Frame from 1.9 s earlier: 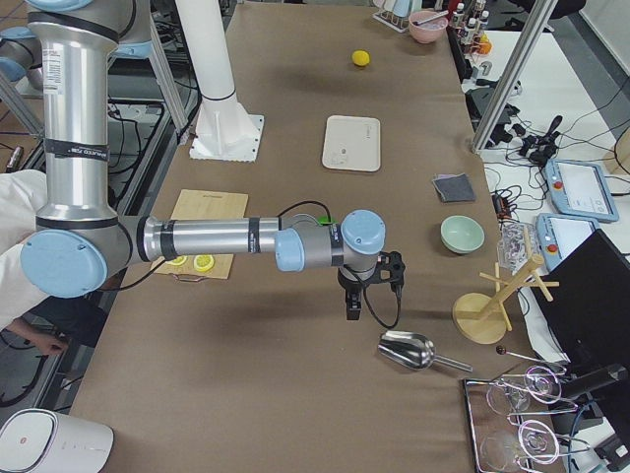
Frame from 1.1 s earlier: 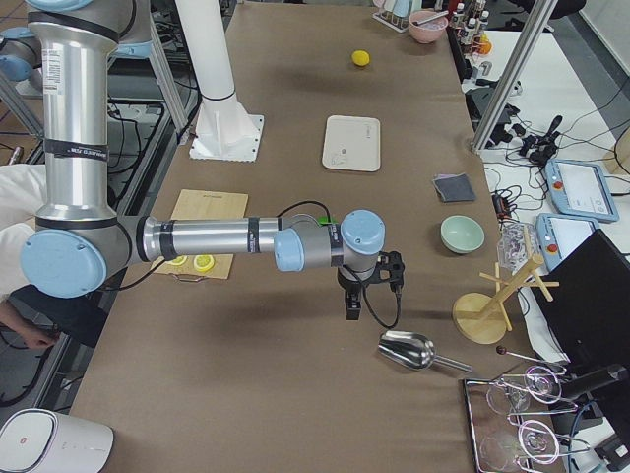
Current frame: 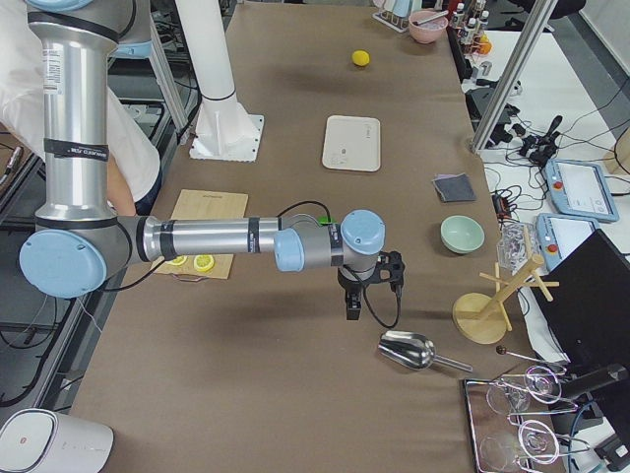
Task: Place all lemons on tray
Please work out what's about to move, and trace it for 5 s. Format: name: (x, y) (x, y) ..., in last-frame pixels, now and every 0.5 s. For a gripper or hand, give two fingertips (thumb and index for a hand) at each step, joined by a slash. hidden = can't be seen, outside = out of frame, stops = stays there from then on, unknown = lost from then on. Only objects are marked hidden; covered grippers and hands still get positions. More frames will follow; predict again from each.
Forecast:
person's hand: outside (147, 196)/(141, 204) (139, 154)/(131, 160) (130, 111)/(122, 116) outside outside outside outside outside outside outside
robot's left gripper: outside outside outside outside outside outside outside outside/(375, 5) (376, 14)/(373, 21) (375, 21)/(371, 29) (377, 25)/(373, 32)
robot's right gripper: (350, 280)/(351, 313) (350, 280)/(351, 312) (356, 273)/(359, 305) (362, 267)/(365, 299) (366, 255)/(371, 285) (366, 236)/(371, 265) (363, 223)/(365, 250) (357, 212)/(357, 238) (348, 201)/(348, 226) (337, 204)/(338, 227) (327, 207)/(329, 229)

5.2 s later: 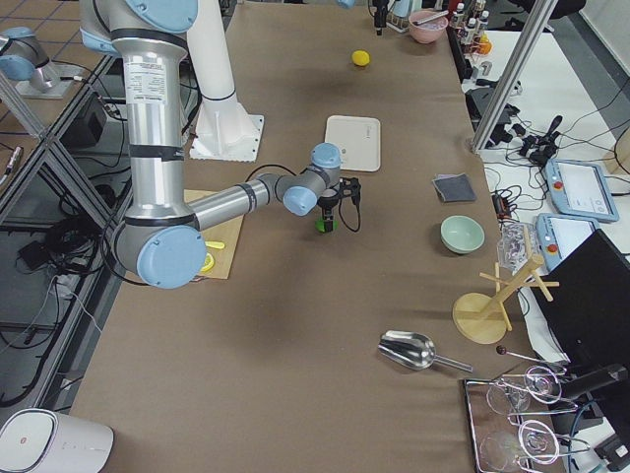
green lemon: (326, 224) (331, 213) (336, 202) (340, 191) (344, 179) (347, 167) (349, 161) (350, 156) (351, 152) stops
yellow lemon: (360, 58) (360, 58) (360, 58) (360, 58) (360, 58) (360, 58) (363, 61) (367, 65) (371, 69) (368, 88) (362, 101)
robot's left gripper: (380, 28)/(376, 35) (382, 30)/(377, 37) (381, 34)/(376, 42) (377, 43)/(370, 50) (369, 49)/(362, 57) (363, 54)/(356, 61) (355, 56)/(350, 61) (359, 58)/(356, 62) (368, 70)/(368, 73) (363, 91)/(364, 94) (359, 100)/(360, 104)
robot's right gripper: (326, 209)/(328, 230) (328, 213)/(329, 226) (336, 200)/(336, 213) (345, 177)/(345, 191) (348, 164)/(348, 177) (349, 159)/(349, 172) (350, 156)/(350, 169) (349, 148)/(348, 161) (353, 146)/(353, 159) stops

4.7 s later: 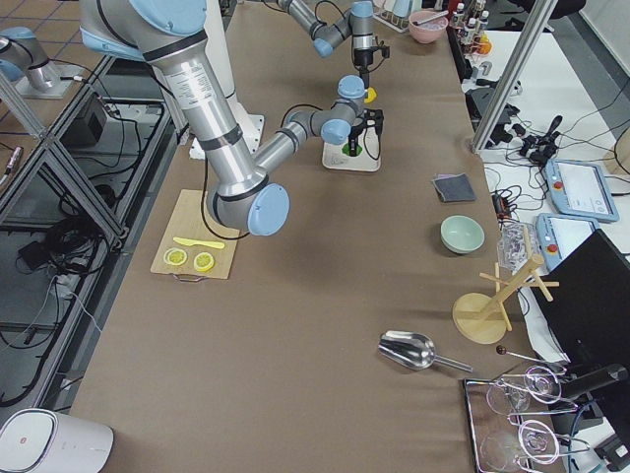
yellow lemon: (366, 95) (360, 105) (355, 111) hidden hidden hidden hidden hidden (355, 125) stops
robot's left gripper: (361, 95)/(363, 99) (357, 103)/(357, 107) (346, 115)/(347, 120) (341, 122)/(341, 126) (349, 121)/(350, 127) (354, 118)/(355, 124) (360, 105)/(360, 112) (368, 65)/(365, 73) (373, 42)/(369, 48) (369, 12)/(363, 19) outside
robot's right gripper: (354, 144)/(353, 155) (352, 145)/(352, 156) (352, 141)/(352, 156) (358, 130)/(356, 149) (360, 127)/(359, 147) (362, 129)/(360, 150) (372, 138)/(372, 161) (379, 168)/(385, 192) (389, 198)/(399, 223) (390, 232)/(397, 260) (370, 262)/(378, 292)

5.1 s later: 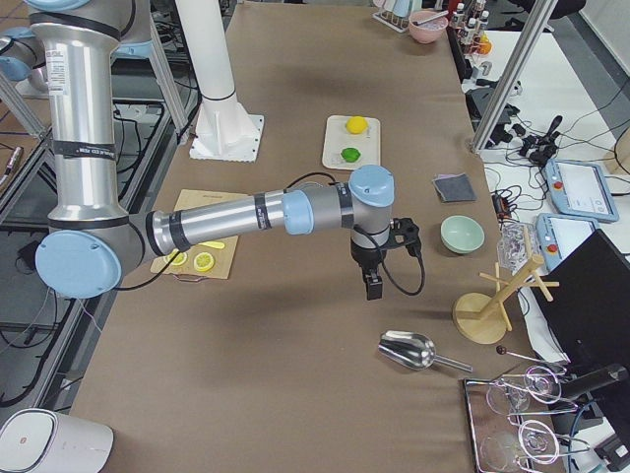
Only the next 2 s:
robot's right gripper: (363, 267)/(371, 298) (335, 287)/(340, 320) (332, 290)/(335, 323) stops

